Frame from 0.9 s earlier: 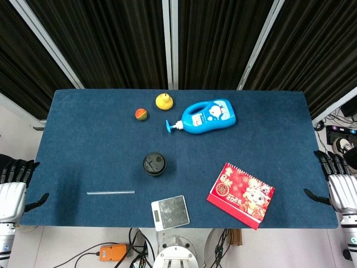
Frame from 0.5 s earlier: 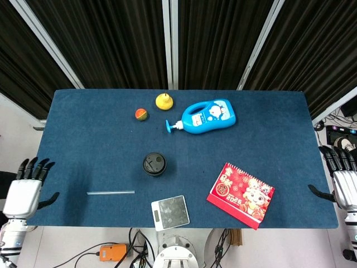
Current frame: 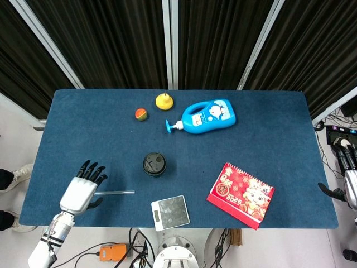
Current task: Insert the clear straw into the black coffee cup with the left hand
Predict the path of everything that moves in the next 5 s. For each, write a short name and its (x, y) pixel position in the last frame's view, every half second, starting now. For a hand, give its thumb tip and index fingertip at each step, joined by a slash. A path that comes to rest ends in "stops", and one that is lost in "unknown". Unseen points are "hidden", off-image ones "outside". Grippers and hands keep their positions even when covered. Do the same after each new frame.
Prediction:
clear straw: (110, 193) (110, 193) (110, 193) (110, 194) (109, 186) (128, 157) (161, 144) (167, 142) (164, 143) (162, 149) (160, 154)
left robot hand: (102, 198)/(107, 176) (119, 200)/(121, 179) (119, 199)/(120, 182) (117, 197)/(119, 182) (115, 186)/(114, 174) (129, 157)/(128, 149) (162, 143)/(161, 135) (168, 141)/(167, 133) (166, 142)/(164, 134) (163, 147)/(162, 128) (146, 153)/(142, 122)
right robot hand: (319, 184)/(331, 145) (315, 183)/(326, 144) (315, 184)/(326, 145) (314, 184)/(325, 146) (317, 184)/(329, 145) (300, 195)/(305, 158) (300, 196)/(305, 159) (300, 196)/(305, 160) (300, 196)/(305, 159) (300, 195)/(305, 159) (303, 193)/(310, 156)

